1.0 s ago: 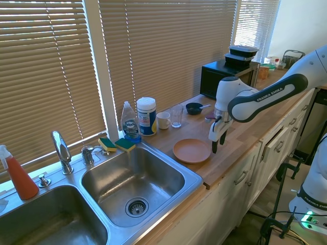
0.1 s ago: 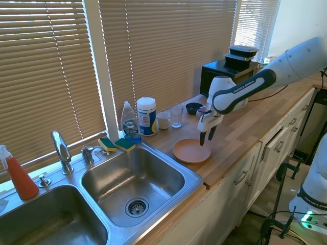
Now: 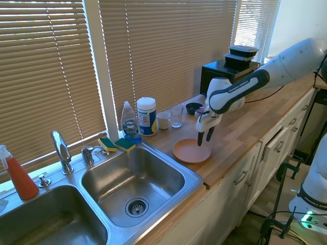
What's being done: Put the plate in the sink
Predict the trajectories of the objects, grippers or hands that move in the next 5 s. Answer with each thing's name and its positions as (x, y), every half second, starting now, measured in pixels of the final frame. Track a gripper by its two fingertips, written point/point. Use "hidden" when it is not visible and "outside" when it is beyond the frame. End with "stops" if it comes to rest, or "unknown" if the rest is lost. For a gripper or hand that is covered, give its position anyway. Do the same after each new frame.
orange plate: (192, 151) (192, 151) (191, 152) (189, 153) (189, 154) (186, 155) (172, 157) (159, 160) (140, 175) (130, 197) (132, 202)
gripper: (207, 142)/(200, 147) (202, 145)/(194, 148) (200, 147)/(194, 149) (198, 148)/(195, 150) (197, 149)/(196, 149) (196, 148)/(196, 148) (185, 144)/(185, 144) (172, 145)/(172, 145) (148, 166)/(148, 166) (141, 186)/(141, 186) (139, 186)/(139, 186)

